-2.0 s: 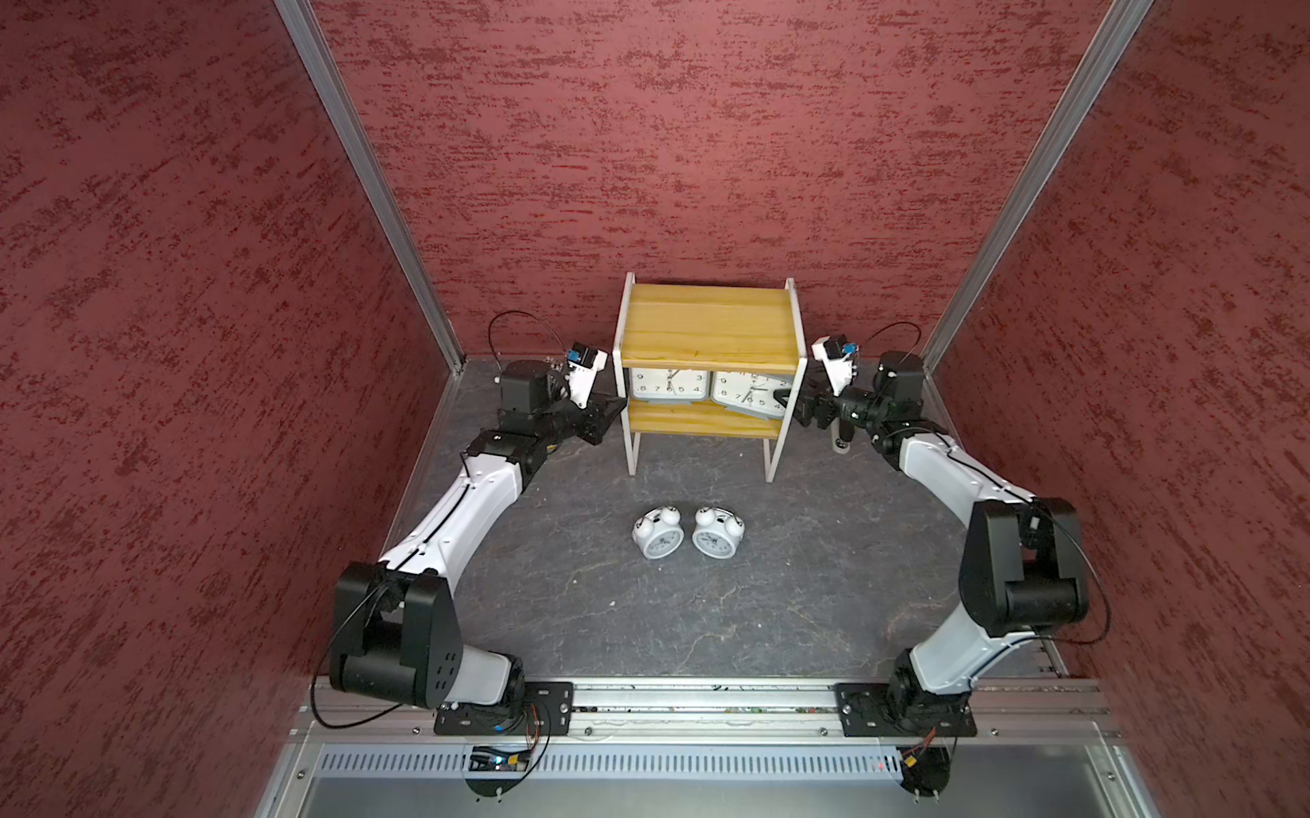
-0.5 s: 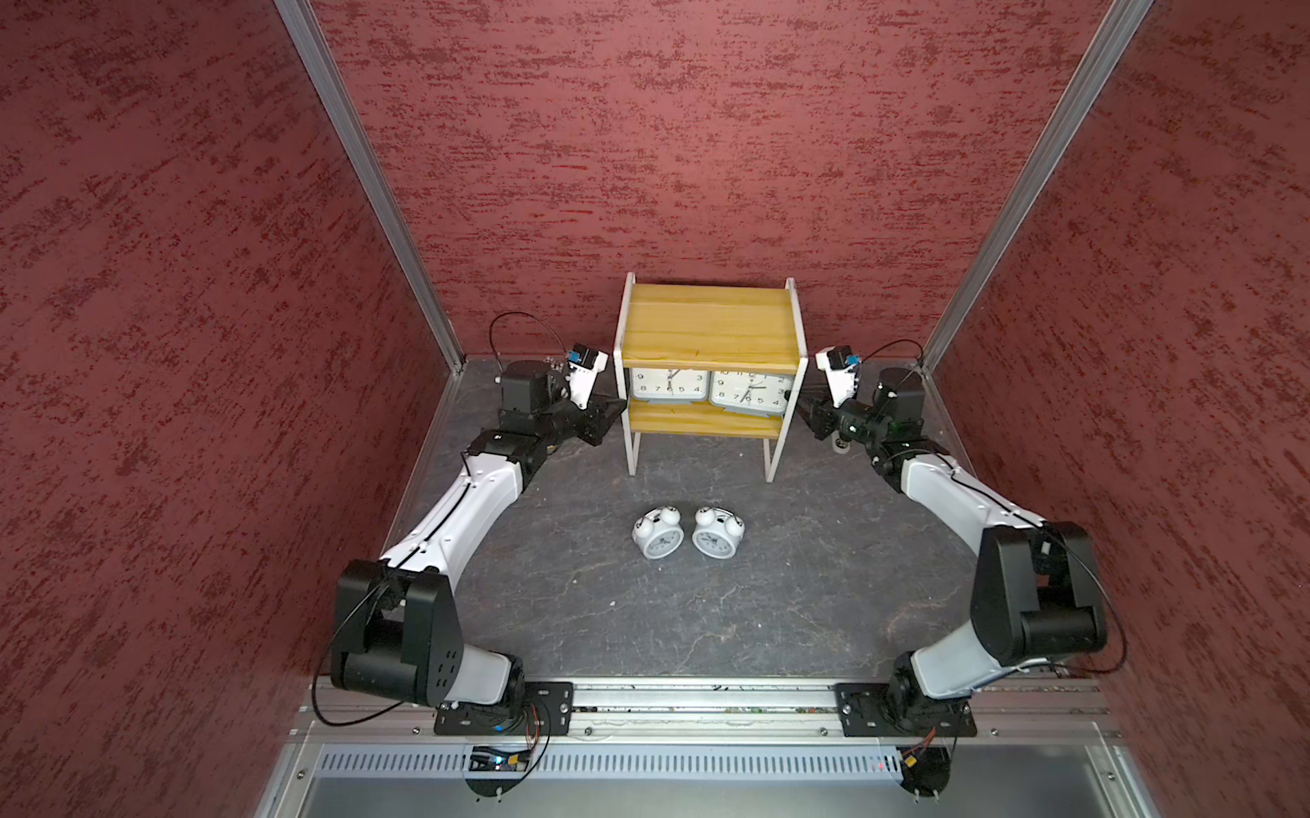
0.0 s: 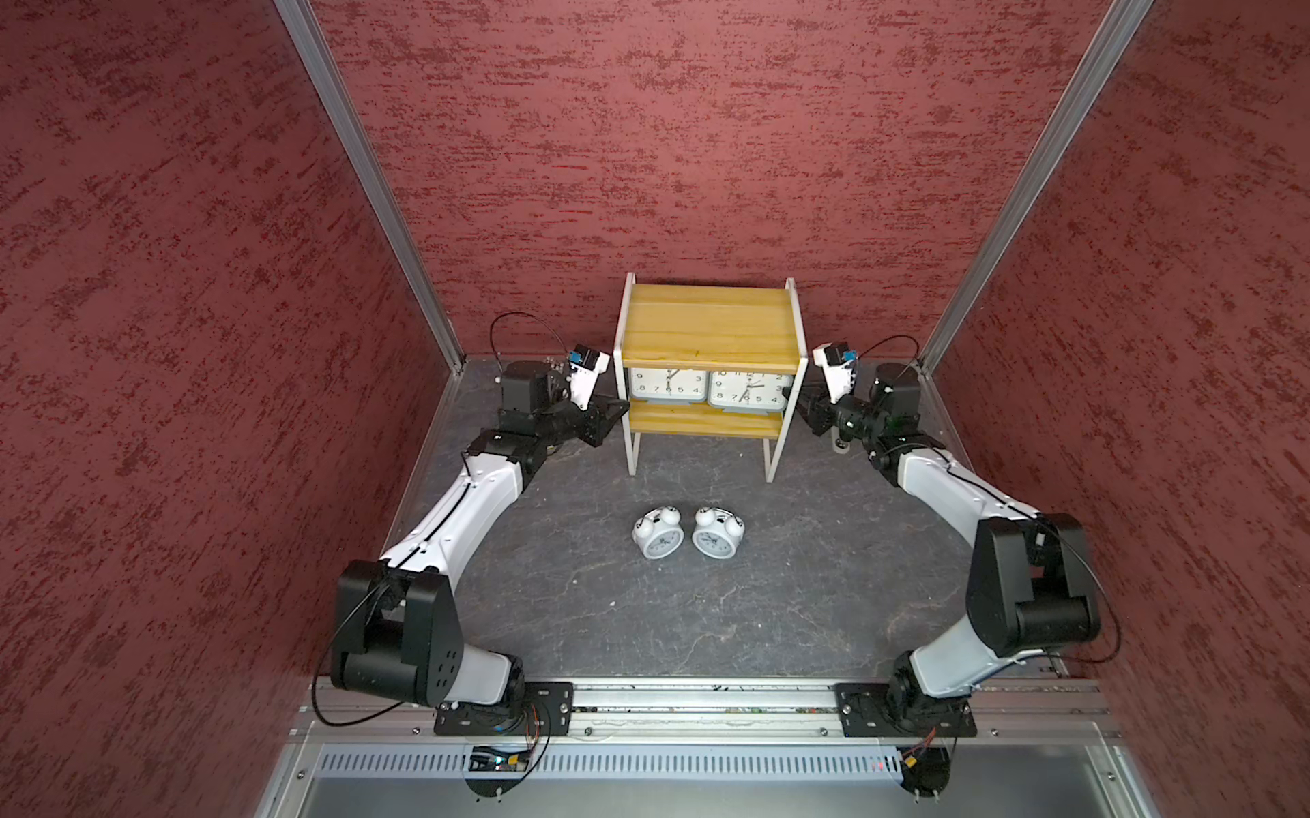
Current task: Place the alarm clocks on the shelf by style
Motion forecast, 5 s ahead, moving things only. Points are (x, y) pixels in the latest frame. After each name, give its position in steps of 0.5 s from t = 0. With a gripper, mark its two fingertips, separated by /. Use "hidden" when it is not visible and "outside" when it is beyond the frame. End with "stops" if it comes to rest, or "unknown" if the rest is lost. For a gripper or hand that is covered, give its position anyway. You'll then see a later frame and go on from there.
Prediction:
white twin-bell alarm clock: (657, 534) (657, 534) (657, 534) (657, 534) (657, 534) (657, 534) (659, 534) (657, 530) (675, 519) (685, 523) (691, 522)
robot's left gripper: (619, 401)/(627, 405) (619, 402)/(628, 407) (622, 401)/(631, 406) (610, 405)/(630, 416) (616, 432)/(642, 448) (643, 493)/(660, 507) (643, 514)/(655, 525) (648, 518)/(648, 518) (666, 505)/(666, 505) (675, 507)/(676, 508) (682, 501)/(682, 501)
robot's right gripper: (783, 390)/(790, 385) (783, 390)/(800, 380) (792, 402)/(814, 390) (802, 420)/(830, 408) (815, 446)/(846, 439) (811, 466)/(839, 460) (809, 467)/(838, 461) (806, 468)/(835, 462) (768, 481)/(788, 463) (726, 488)/(735, 463) (703, 495)/(705, 473)

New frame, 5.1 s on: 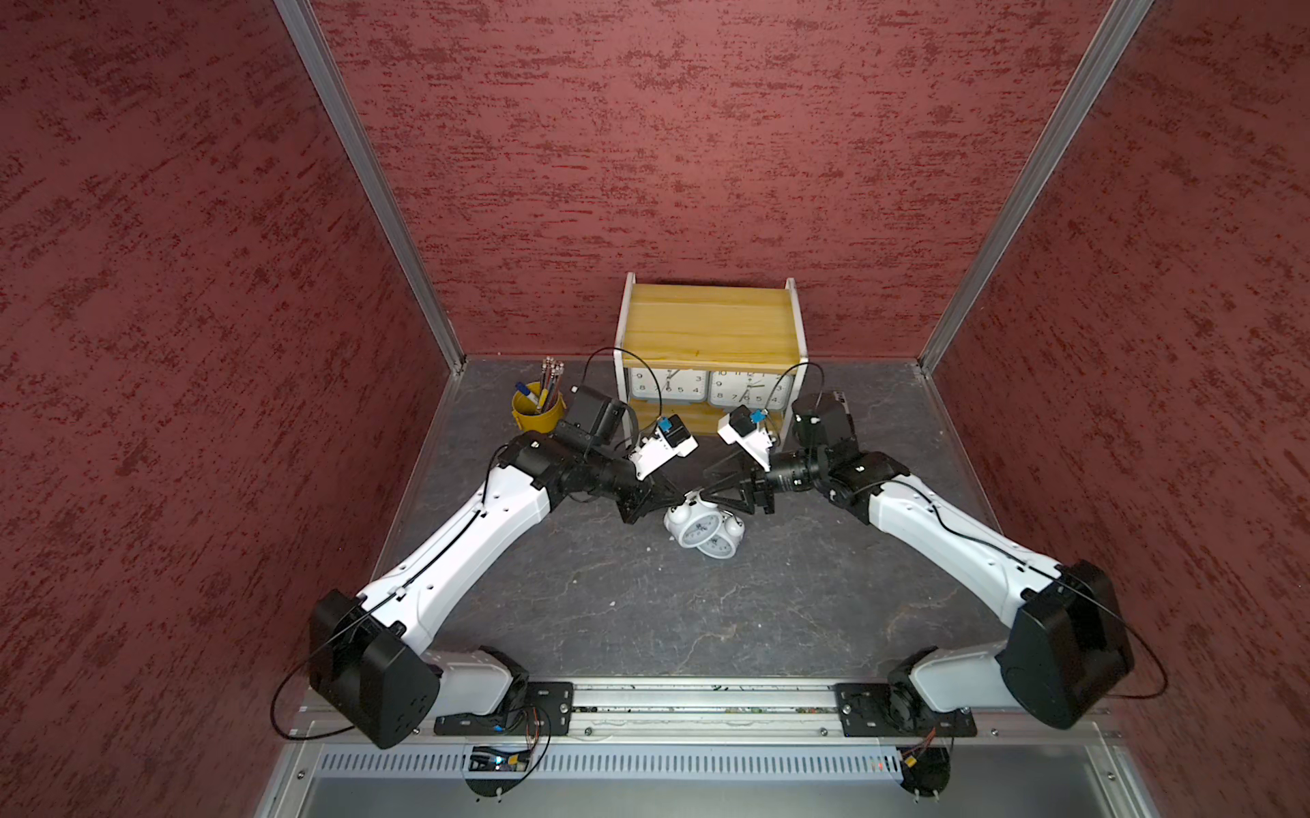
white twin-bell alarm clock: (692, 521) (694, 521) (694, 528) (696, 515) (700, 502) (700, 508) (700, 513) (696, 509) (683, 479) (665, 414) (663, 370)
robot's left gripper: (683, 500)/(683, 500) (684, 499)/(684, 499) (682, 493)/(682, 493) (655, 455)/(682, 498) (667, 474)/(680, 525) (678, 488)/(684, 536) (681, 496)/(685, 531) (682, 498)/(685, 524) (658, 470)/(667, 493) (642, 409)/(655, 429) (640, 362)/(655, 379)
robot's right gripper: (701, 496)/(703, 476) (695, 492)/(696, 484) (695, 492)/(695, 491) (699, 484)/(699, 483) (705, 480)/(705, 479) (705, 485)/(705, 485) (705, 486)/(705, 485) (704, 486)/(703, 478) (737, 441)/(759, 410) (782, 420)/(816, 406) (776, 414)/(811, 400)

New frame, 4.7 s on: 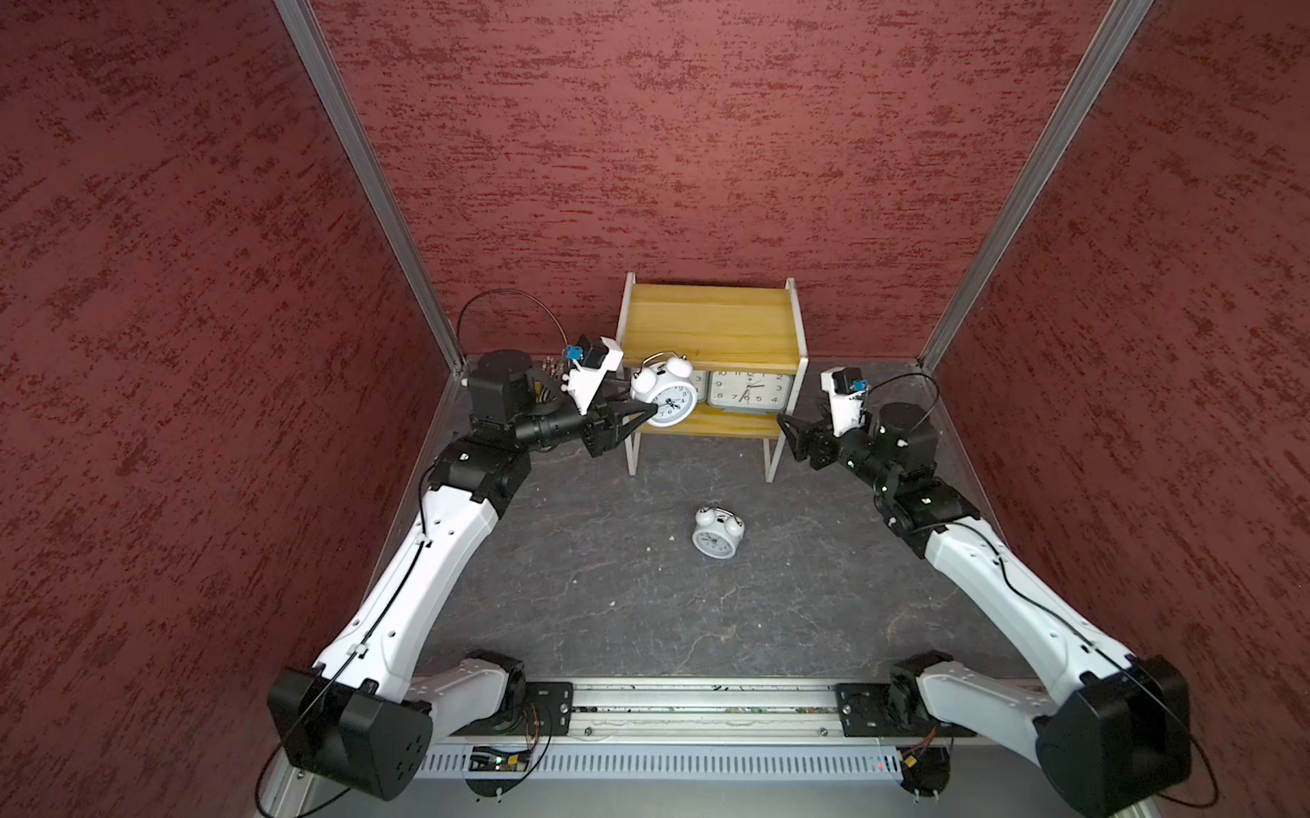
white twin-bell alarm clock: (663, 391) (663, 356) (660, 338) (658, 327) stops
robot's left gripper: (641, 387)/(654, 407) (640, 352)/(655, 369) (634, 326)/(650, 341) (635, 323)/(650, 337) (637, 319)/(651, 333) (635, 313)/(658, 334) (627, 309)/(655, 332) (616, 304)/(645, 324) (614, 303)/(647, 326) (595, 315)/(640, 348) (566, 405)/(614, 422)
robot's right gripper: (780, 416)/(814, 402) (779, 409)/(814, 396) (781, 402)/(800, 395) (783, 399)/(791, 396) (781, 398)/(790, 394) (780, 399)/(789, 395) (779, 400)/(789, 395) (779, 400)/(789, 395) (777, 401)/(791, 394) (779, 407)/(809, 393) (782, 452)/(812, 436)

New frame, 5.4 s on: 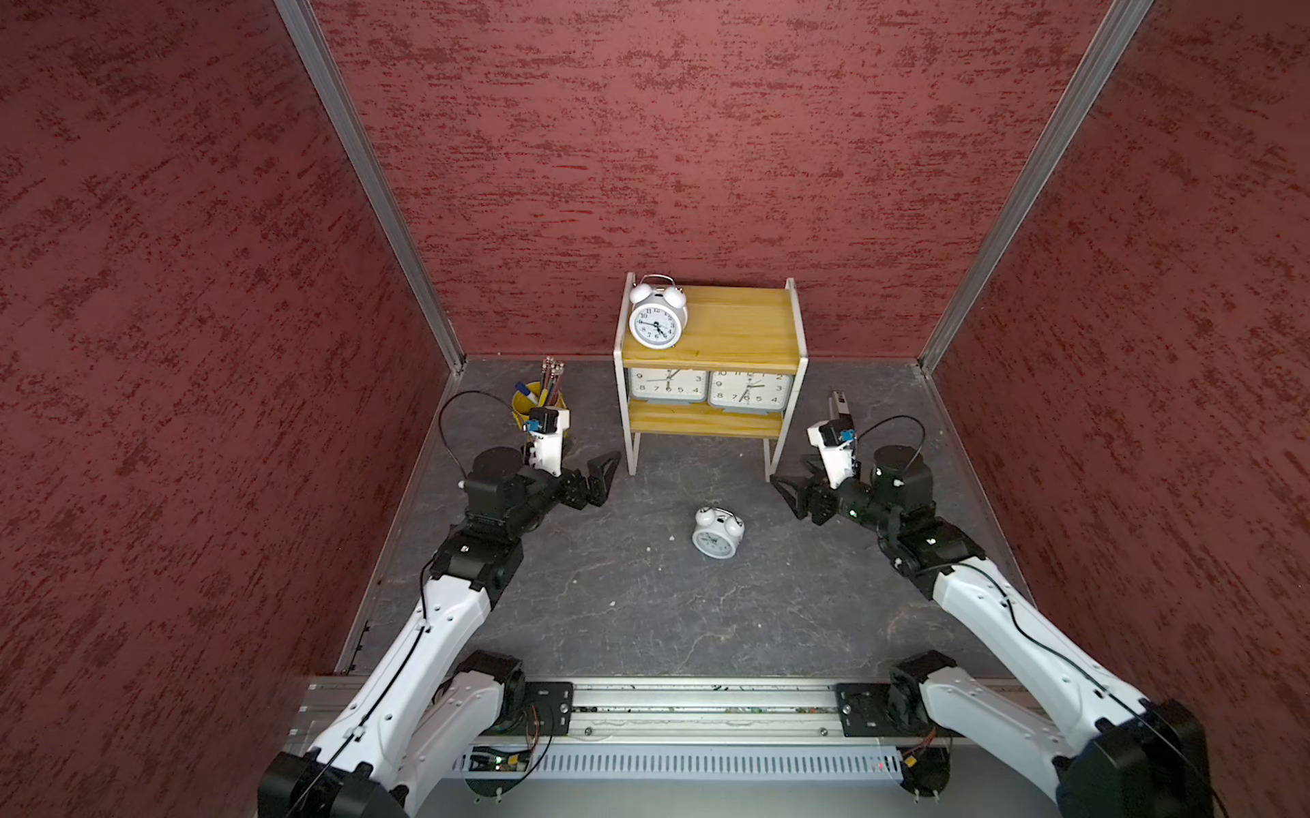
white twin-bell alarm clock: (718, 534) (718, 534) (718, 534) (718, 534) (721, 530) (709, 525) (699, 527) (700, 534) (693, 510) (692, 499) (698, 509)
robot's left gripper: (574, 440)/(619, 454) (595, 453)/(636, 472) (597, 454)/(635, 472) (597, 456)/(635, 474) (607, 460)/(643, 479) (683, 470)/(695, 497) (699, 487)/(701, 510) (702, 511)/(702, 512) (694, 488)/(694, 490) stops
robot's right gripper: (770, 479)/(797, 461) (747, 504)/(769, 481) (729, 521)/(739, 508) (722, 518)/(729, 510) (727, 518)/(727, 517) (714, 506)/(714, 505) (708, 512)/(709, 511) (710, 519)/(710, 517) (709, 523)/(723, 486) (710, 517)/(725, 477) (707, 526)/(712, 497)

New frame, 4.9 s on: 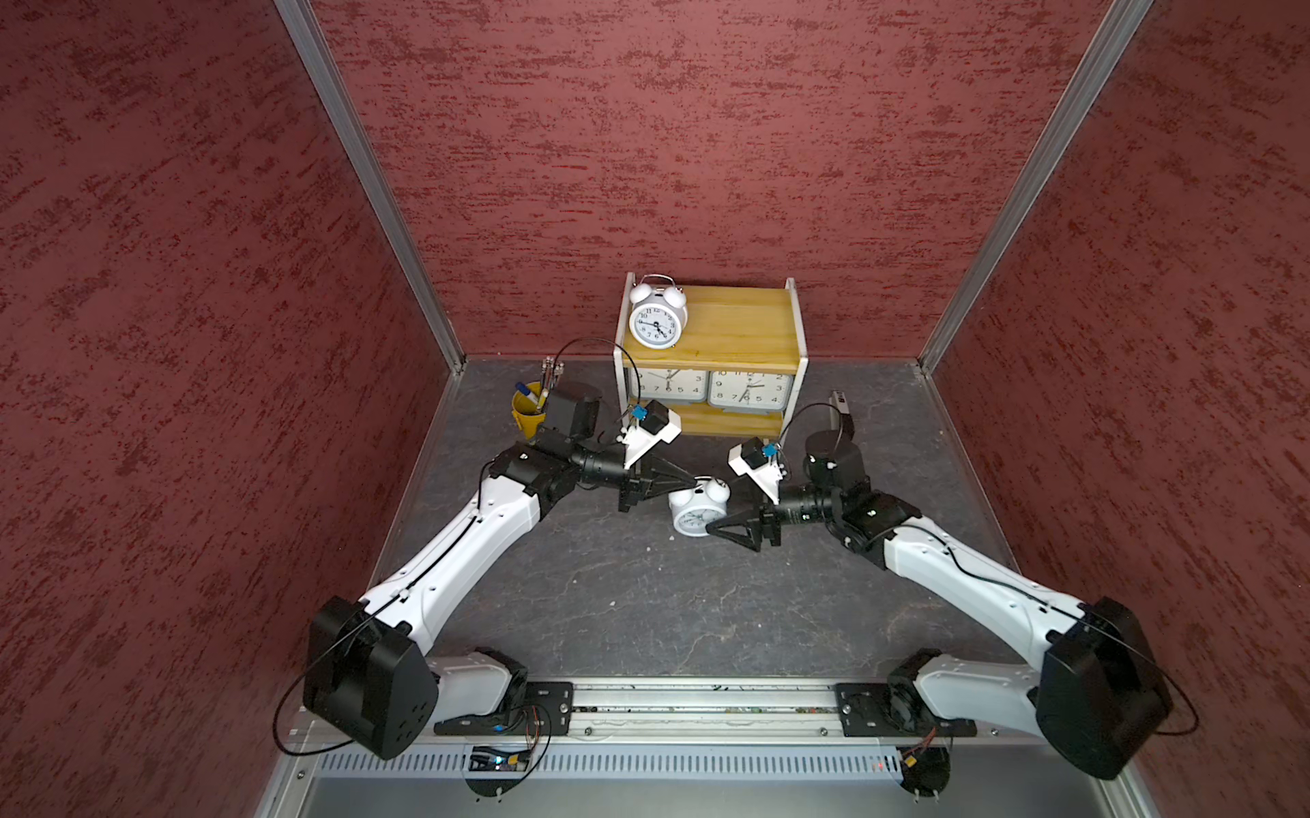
white twin-bell alarm clock: (698, 509) (705, 490) (720, 452) (750, 366) (741, 322) stops
robot's left gripper: (695, 481)/(695, 482) (693, 457)/(697, 480) (630, 400)/(658, 430) (586, 389)/(618, 408) (610, 384)/(628, 397) (626, 379)/(631, 384) stops
robot's right gripper: (707, 527)/(712, 494) (710, 521)/(713, 502) (725, 471)/(732, 449) (758, 376)/(771, 357) (744, 335)/(758, 322) (739, 330)/(753, 318) (739, 330)/(753, 318) (742, 330)/(759, 316) (738, 341)/(766, 316) (748, 340)/(781, 316) (753, 337)/(790, 314)

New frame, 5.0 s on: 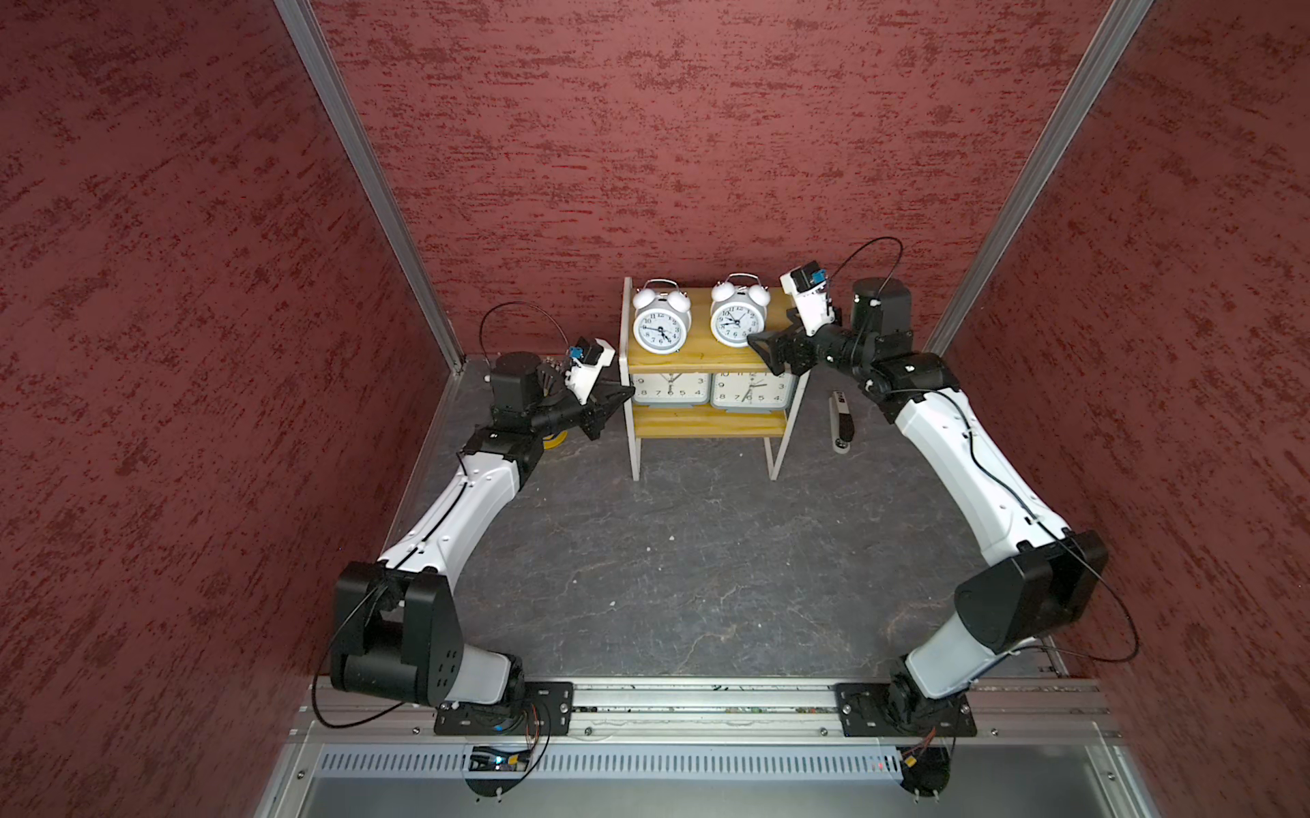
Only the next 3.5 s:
robot's left gripper: (631, 387)/(634, 390) (627, 382)/(640, 396) (613, 368)/(638, 397) (597, 373)/(631, 406) (523, 408)/(578, 413) (499, 457)/(550, 452) (506, 462)/(552, 459) (512, 459)/(557, 458)
robot's right gripper: (753, 337)/(790, 314) (755, 340)/(793, 316) (765, 347)/(805, 320) (782, 385)/(826, 362) (837, 415)/(892, 421) (858, 449)/(909, 462) (842, 451)/(891, 457) (834, 465)/(882, 468)

